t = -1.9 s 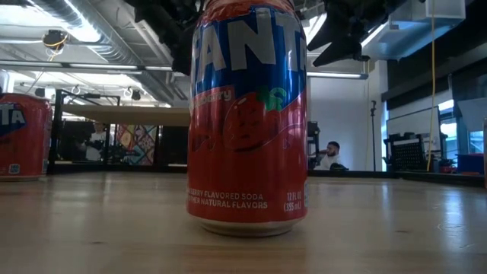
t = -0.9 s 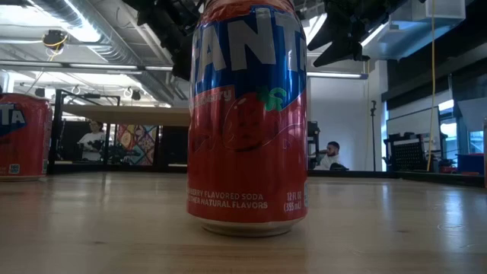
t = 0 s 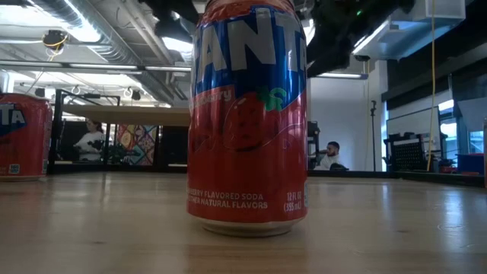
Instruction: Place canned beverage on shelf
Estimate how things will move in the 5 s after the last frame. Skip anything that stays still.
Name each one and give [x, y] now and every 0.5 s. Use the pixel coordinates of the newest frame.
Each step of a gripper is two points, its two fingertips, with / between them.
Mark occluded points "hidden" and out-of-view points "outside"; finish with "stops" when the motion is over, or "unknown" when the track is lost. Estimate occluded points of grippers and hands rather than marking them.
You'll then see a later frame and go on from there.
robot's left gripper: [194, 44]/[203, 28] [187, 38]/[195, 20] [188, 35]/[194, 19] [188, 35]/[194, 18] [188, 34]/[195, 18] [188, 34]/[195, 18] [189, 34]/[195, 17] [187, 36]/[195, 18] [189, 29]/[195, 2] outside outside
robot's right gripper: [297, 69]/[304, 79] [270, 102]/[280, 108] [261, 125]/[272, 129] [260, 126]/[271, 130] [258, 120]/[270, 124] [259, 126]/[273, 128] [260, 141]/[275, 142] [263, 141]/[275, 143] [281, 66]/[287, 80] outside/[283, 1] outside

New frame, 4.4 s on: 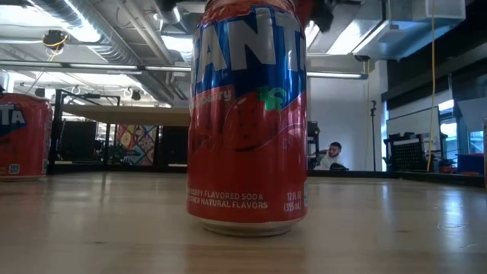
red soda can: [293, 11] hidden hidden [221, 17] [198, 29] [195, 46] [199, 62] hidden hidden hidden hidden
robot's right gripper: outside/[284, 15] outside outside outside/[240, 2] [189, 1]/[203, 18] [189, 42]/[203, 53] [191, 47]/[205, 58] [197, 59]/[213, 66] [193, 68]/[210, 74] [193, 69]/[212, 75] [186, 65]/[209, 73]

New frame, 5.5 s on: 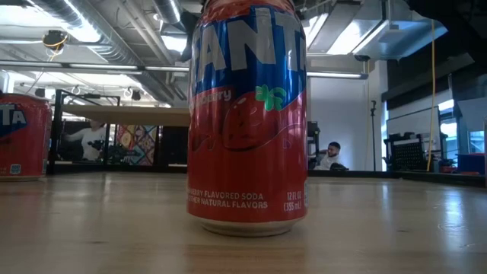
robot's left gripper: outside outside outside [173, 27]/[177, 1] [195, 62]/[205, 41] [196, 68]/[210, 53] [197, 34]/[201, 0] [180, 15]/outside [142, 11]/outside outside outside
robot's right gripper: [185, 60]/[208, 69] [192, 17]/[213, 29] [233, 24]/[243, 31] [243, 31]/[246, 37] [258, 43]/[259, 47] [258, 43]/[259, 46] [245, 34]/[247, 40] outside/[232, 10] outside outside/[284, 1] outside/[371, 12]

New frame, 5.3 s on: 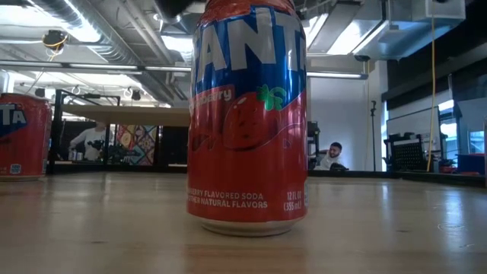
strawberry Fanta can: [247, 113] [247, 113] [247, 114] [243, 61] [186, 15] [158, 30] [151, 53] [171, 78] [179, 87] stops
robot's left gripper: [244, 0]/outside [257, 70]/outside [259, 86]/[272, 40] [249, 34]/outside outside [163, 13]/outside [157, 39]/[159, 29] [175, 70]/[182, 64] [183, 79]/[190, 73] [182, 74]/[187, 67] [181, 80]/[187, 74]
robot's right gripper: outside/[444, 7] outside outside outside outside/[383, 16] [311, 45]/[319, 61] [298, 56]/[299, 70] [287, 51]/[280, 66] [291, 52]/[284, 68] [293, 49]/[285, 68] [291, 47]/[283, 66]

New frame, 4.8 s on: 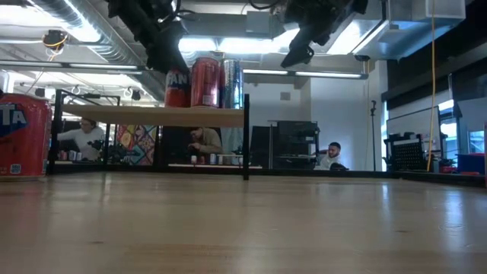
strawberry Fanta can: [20, 137] [20, 137] [20, 137] [20, 137] [20, 137] [20, 137] [20, 137] [19, 137] [64, 102] [119, 58] [175, 14]
robot's left gripper: [181, 80]/[187, 74] [179, 82]/[188, 74] [169, 45]/[179, 32] [128, 43]/[140, 25] [91, 51]/[118, 41] [37, 77]/[65, 74] [19, 101]/[44, 102] [9, 114]/[34, 117] [10, 109]/[35, 110] [72, 50]/[97, 41] [146, 9]/outside
robot's right gripper: [291, 47]/[283, 66] [291, 47]/[283, 65] [289, 46]/[284, 67] [289, 49]/[295, 74] [320, 62]/[320, 82] [345, 90]/[341, 110] [331, 89]/[331, 110] [325, 87]/[325, 108] [323, 86]/[323, 107] [315, 80]/[313, 102] [266, 3]/[260, 40]

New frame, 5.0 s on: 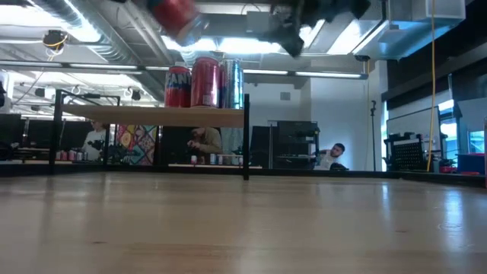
strawberry Fanta can: [175, 14] [195, 9] [208, 6] [207, 7] [185, 18] [171, 40] [169, 65] [168, 79] stops
robot's left gripper: [146, 9]/outside outside outside outside [181, 5]/outside [154, 26]/[173, 15] [156, 59]/[175, 55] [158, 68]/[178, 65] [159, 67]/[179, 64] [157, 68]/[182, 64] [155, 58]/[179, 50]
robot's right gripper: [266, 3]/[260, 40] outside/[237, 3] outside [230, 0]/[230, 0] outside [274, 24]/[274, 24] [280, 32]/[280, 32] [283, 34]/[283, 34] stops

